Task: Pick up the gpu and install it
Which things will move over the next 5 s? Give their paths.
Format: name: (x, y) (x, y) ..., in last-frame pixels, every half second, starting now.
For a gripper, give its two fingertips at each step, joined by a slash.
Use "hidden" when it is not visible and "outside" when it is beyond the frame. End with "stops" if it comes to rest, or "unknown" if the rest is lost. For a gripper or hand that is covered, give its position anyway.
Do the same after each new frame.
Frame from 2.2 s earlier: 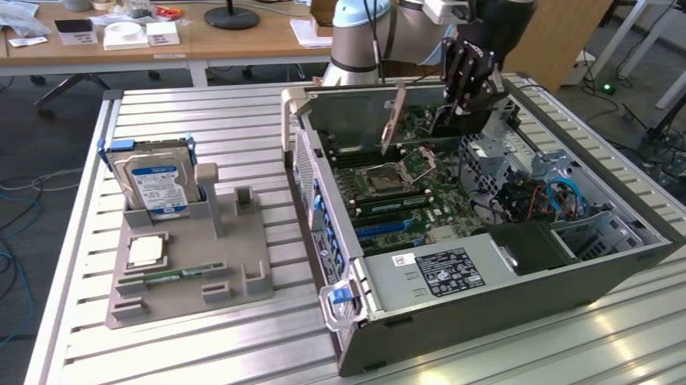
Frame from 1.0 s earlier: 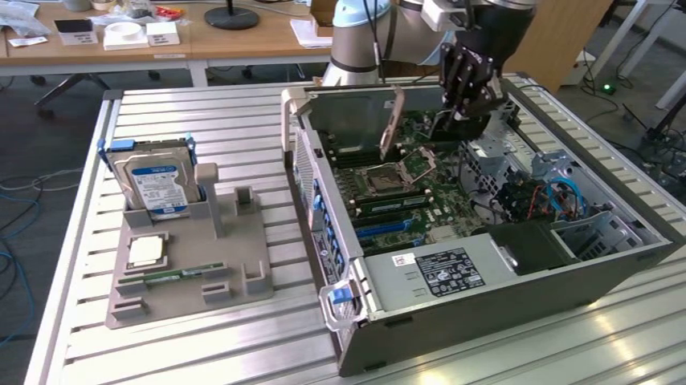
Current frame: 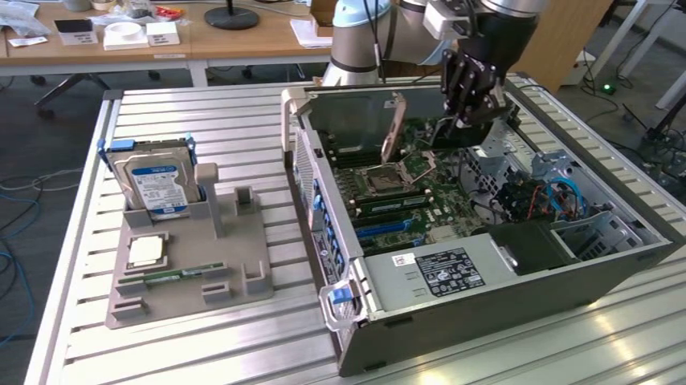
graphics card with metal bracket: (436, 130) (435, 135) (434, 138) (433, 141) (432, 143) (430, 146) (428, 149) (426, 152) (426, 156) (426, 158) (424, 161)
gripper: (447, 128)/(452, 135) (445, 131)/(450, 139) (444, 135)/(449, 142) (443, 138)/(448, 145) (442, 139)/(447, 147) (440, 141)/(445, 148) (438, 144)/(443, 152) (436, 148)/(441, 155) (436, 151)/(441, 159) (435, 155)/(440, 162) (434, 157)/(439, 165)

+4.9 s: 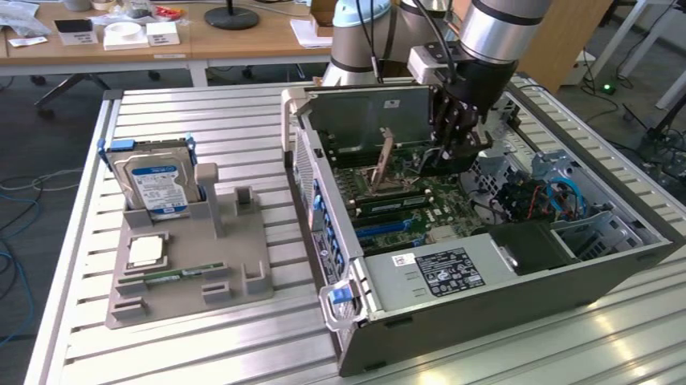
graphics card with metal bracket: (424, 161) (424, 163) (424, 165) (422, 168) (420, 171) (417, 174) (413, 177) (409, 180) (406, 182) stops
gripper: (434, 157)/(439, 165) (434, 158)/(439, 166) (434, 161)/(439, 169) (432, 164)/(437, 172) (430, 168)/(435, 176) (429, 169)/(434, 177) (424, 170)/(428, 178) (419, 174)/(423, 182) (418, 176)/(422, 184) stops

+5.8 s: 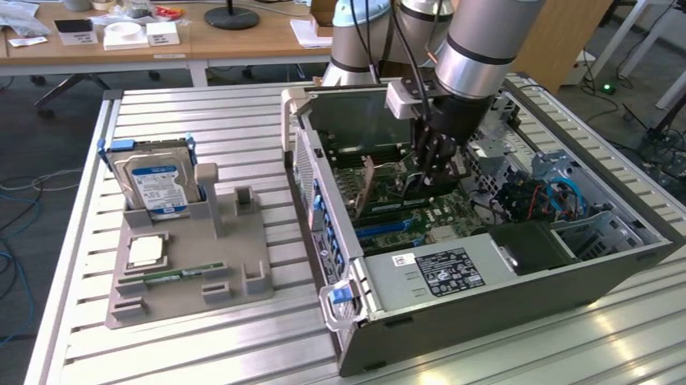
gripper: (417, 181)/(422, 189) (417, 181)/(422, 189) (418, 182)/(422, 190) (415, 183)/(419, 191) (413, 184)/(417, 192) (411, 187)/(415, 195) (411, 187)/(415, 195) (411, 188)/(415, 196) stops

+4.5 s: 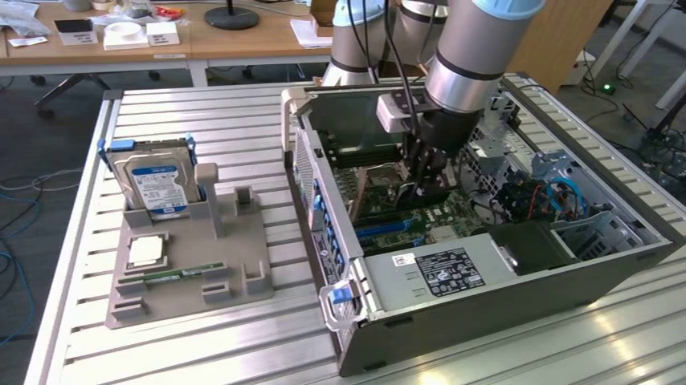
gripper: (410, 191)/(414, 199) (409, 193)/(413, 201) (407, 194)/(411, 202) (406, 195)/(410, 203) (404, 197)/(408, 205) (402, 197)/(406, 206) (401, 198)/(405, 206) stops

